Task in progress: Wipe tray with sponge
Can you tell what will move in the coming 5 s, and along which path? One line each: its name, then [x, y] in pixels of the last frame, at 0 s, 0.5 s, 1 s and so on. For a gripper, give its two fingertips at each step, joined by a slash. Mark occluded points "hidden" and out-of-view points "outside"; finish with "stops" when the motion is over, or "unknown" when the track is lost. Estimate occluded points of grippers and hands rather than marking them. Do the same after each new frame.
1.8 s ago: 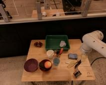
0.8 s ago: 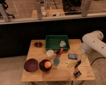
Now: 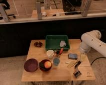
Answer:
blue sponge: [73, 56] [73, 56] [73, 56] [73, 56] [73, 56] [73, 56] [74, 55] [75, 52] [76, 49] [75, 47] [75, 47]
robot's right gripper: [81, 61]/[78, 49] [76, 58]/[74, 47] [75, 58]/[73, 47] [73, 59]/[72, 48] [71, 60]/[71, 50] [71, 60]/[70, 51] [72, 57]/[72, 54] [74, 51]/[74, 51] [74, 47]/[74, 46] stops

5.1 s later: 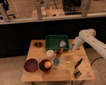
blue sponge: [74, 47] [65, 45] [63, 45] [61, 44] [58, 43] [54, 42] [54, 43] [54, 43] [54, 44] stops
robot's right gripper: [73, 47]/[72, 46] [64, 45]/[64, 44] [62, 44]/[62, 43] [61, 44]/[61, 43] [55, 41]/[55, 41] [53, 41]/[53, 41] [52, 43]/[52, 42] [52, 43]/[52, 42] [52, 44]/[52, 44] stops

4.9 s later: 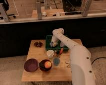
blue sponge: [54, 44] [55, 44] [54, 43] [52, 43] [51, 44] [54, 45] [54, 44] [51, 44] [51, 46] [53, 46] [55, 44]
robot's right gripper: [52, 44]/[52, 44] [53, 44]/[53, 43] [53, 42]/[53, 42] [49, 42]/[49, 42] [49, 45]/[49, 45] [53, 46]/[53, 46] [53, 44]/[53, 43] [49, 44]/[49, 43] [49, 46]/[49, 46] [53, 47]/[53, 47] [54, 44]/[53, 44]

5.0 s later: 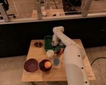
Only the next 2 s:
blue sponge: [55, 44] [50, 43] [50, 46] [53, 47] [55, 46]
robot's right gripper: [54, 44]/[53, 44] [48, 44]/[48, 43] [48, 47]/[47, 46] [51, 48]/[51, 48] [53, 46]/[53, 46]

